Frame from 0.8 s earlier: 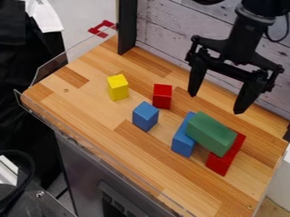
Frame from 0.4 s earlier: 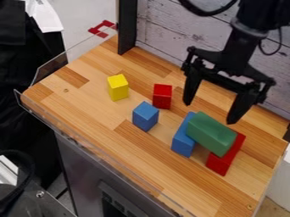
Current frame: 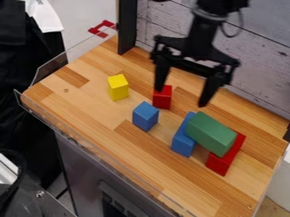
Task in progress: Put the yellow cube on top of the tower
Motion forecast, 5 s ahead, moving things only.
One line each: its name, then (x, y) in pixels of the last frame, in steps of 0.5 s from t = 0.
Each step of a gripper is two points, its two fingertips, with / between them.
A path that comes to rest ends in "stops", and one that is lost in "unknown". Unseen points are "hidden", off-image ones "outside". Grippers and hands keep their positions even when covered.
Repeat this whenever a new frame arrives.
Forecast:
yellow cube: (118, 87) (118, 87) (118, 87) (118, 87) (118, 87) (118, 87) (118, 87) (148, 76) (178, 65) (236, 69) (254, 115)
black robot gripper: (158, 91)/(201, 106) (135, 92)/(176, 100) (120, 92)/(159, 91) (114, 94)/(150, 89) (112, 98)/(146, 91) (108, 97)/(141, 90) (104, 96)/(136, 90) (131, 87)/(164, 86) (159, 77)/(191, 83) (212, 82)/(247, 95) (229, 125)/(265, 140)

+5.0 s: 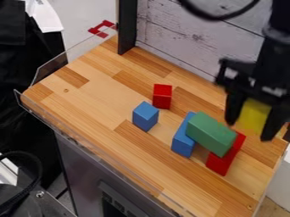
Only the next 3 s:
yellow cube: (254, 115) (237, 123) (224, 122) (214, 122) stops
black robot gripper: (229, 125)/(265, 140) (215, 133)/(247, 147) (202, 132)/(234, 146) (192, 131)/(223, 146) (186, 129)/(225, 146) (183, 103)/(228, 122) (156, 80)/(200, 96)

